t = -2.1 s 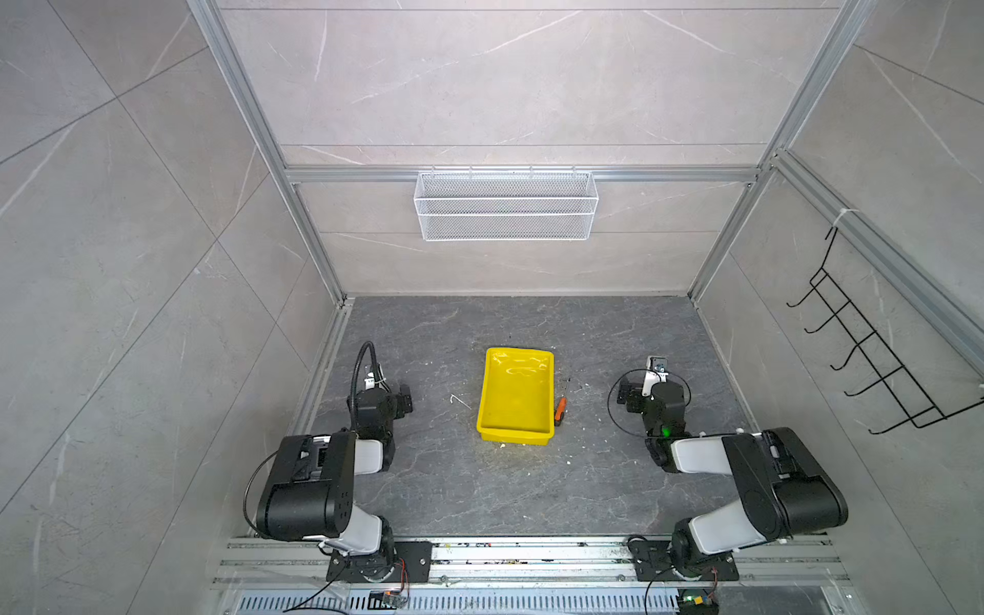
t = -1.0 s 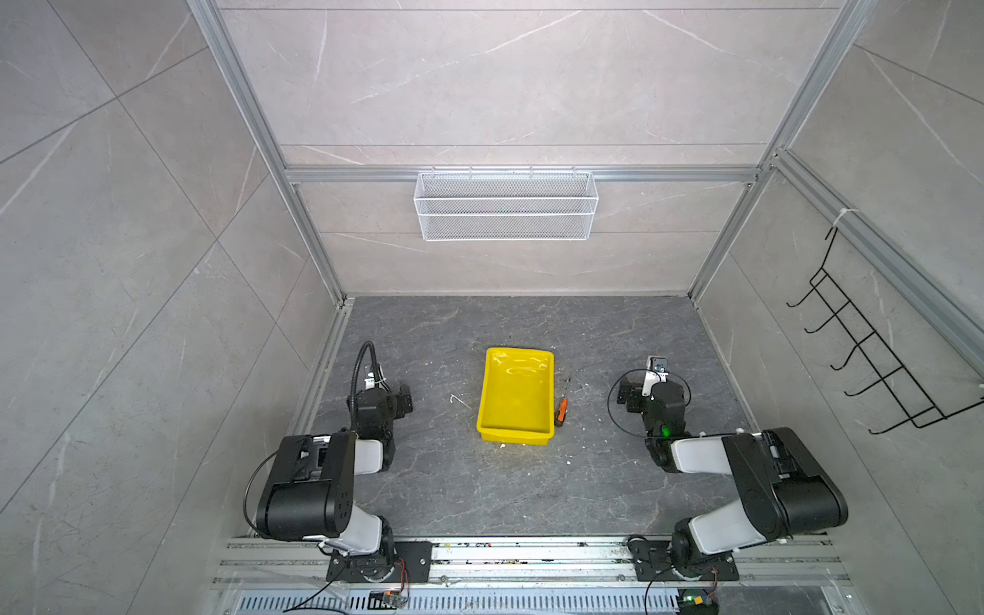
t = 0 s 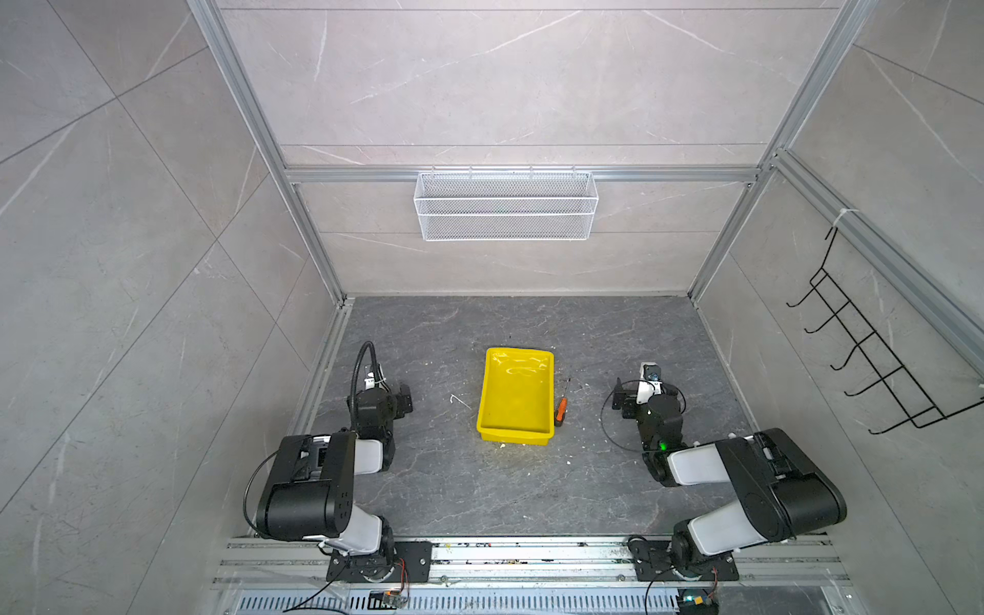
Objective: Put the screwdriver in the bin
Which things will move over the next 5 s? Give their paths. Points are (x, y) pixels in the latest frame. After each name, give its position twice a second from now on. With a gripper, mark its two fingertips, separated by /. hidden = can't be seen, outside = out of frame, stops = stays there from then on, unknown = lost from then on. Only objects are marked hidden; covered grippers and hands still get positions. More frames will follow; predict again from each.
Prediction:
left gripper: (361, 384)/(404, 384) (366, 384)/(409, 384) (381, 335)/(426, 340) (400, 360)/(432, 373) (420, 380)/(440, 400) (436, 379)/(453, 401) stops
right gripper: (618, 378)/(663, 380) (635, 369)/(681, 371) (676, 334)/(723, 337) (612, 367)/(641, 356) (553, 388)/(568, 366) (526, 368)/(542, 347) (535, 372)/(552, 351) (566, 387)/(587, 373) (559, 405)/(577, 396) (555, 411)/(570, 407) (554, 411)/(564, 412)

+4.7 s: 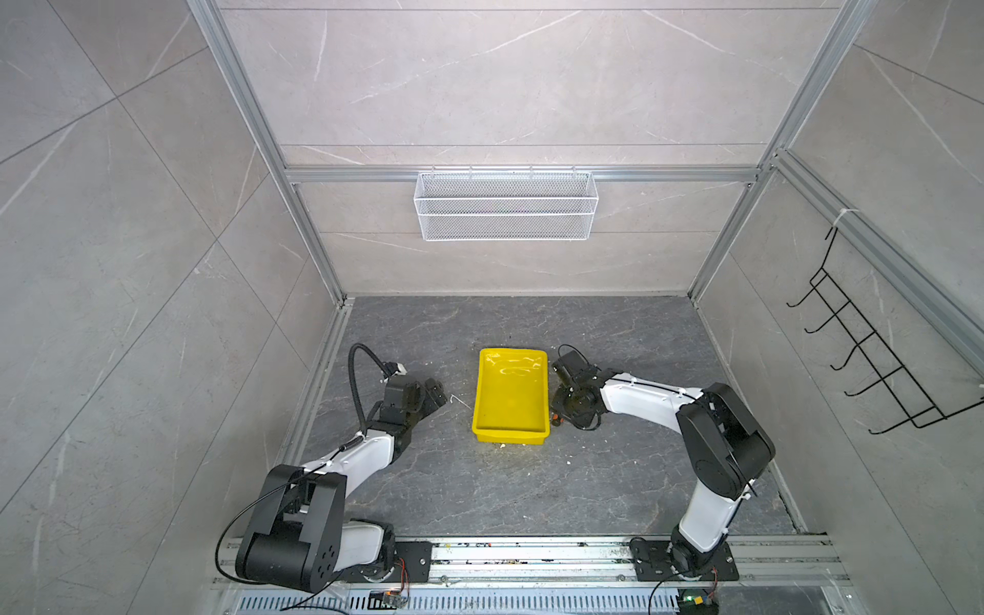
orange-handled screwdriver: (560, 406) (560, 409) (551, 385) (506, 400) (500, 400) stops
left gripper: (430, 378)/(447, 400) (430, 378)/(447, 400) (432, 377)/(447, 398) (433, 378)/(449, 400) (434, 377)/(450, 399) (435, 375)/(450, 398) (431, 374)/(448, 396) (429, 375)/(446, 396) (432, 375)/(449, 398) (437, 369)/(454, 394) (388, 408)/(426, 414)
right gripper: (553, 411)/(564, 411) (555, 412)/(564, 413) (545, 389)/(554, 391) (500, 405)/(510, 406) (492, 405)/(507, 407) (491, 397)/(512, 399) (581, 378)/(612, 380) (616, 385)/(657, 385) (621, 384)/(664, 384) stops

